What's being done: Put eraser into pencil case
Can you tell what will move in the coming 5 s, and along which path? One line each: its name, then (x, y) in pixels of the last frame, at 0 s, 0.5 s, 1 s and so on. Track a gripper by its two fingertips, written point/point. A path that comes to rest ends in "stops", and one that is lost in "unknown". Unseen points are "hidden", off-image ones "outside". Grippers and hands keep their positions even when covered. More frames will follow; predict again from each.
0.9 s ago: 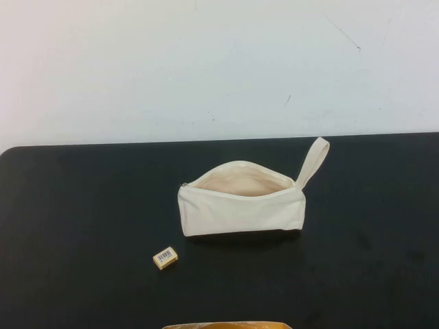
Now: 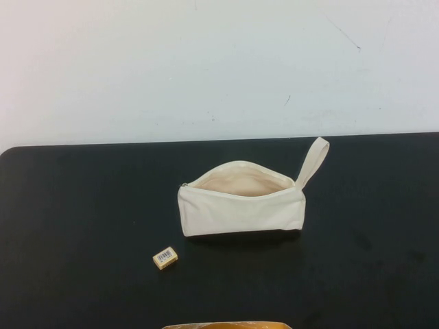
small yellow eraser with barcode: (165, 258) (165, 258) (165, 258) (165, 258) (165, 258) (165, 258) hidden (161, 261) (158, 212) hidden hidden
robot's left gripper: outside outside (42, 307)/(42, 307) (91, 255)/(91, 255) (126, 234)/(127, 235) (151, 243)/(169, 264) (164, 248)/(182, 267) (171, 252)/(179, 259) (169, 205)/(179, 212) (250, 139)/(261, 145) (239, 156)/(260, 170)

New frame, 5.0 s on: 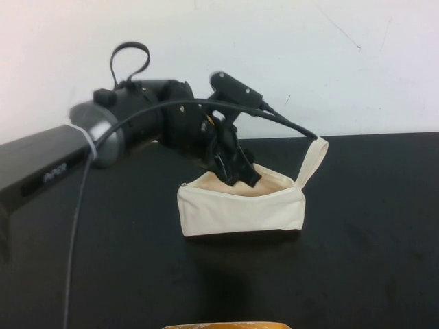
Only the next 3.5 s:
robot's left gripper: (239, 156)/(260, 170) (196, 134)/(196, 134) (103, 215)/(104, 215) (28, 252)/(29, 252) outside outside outside outside

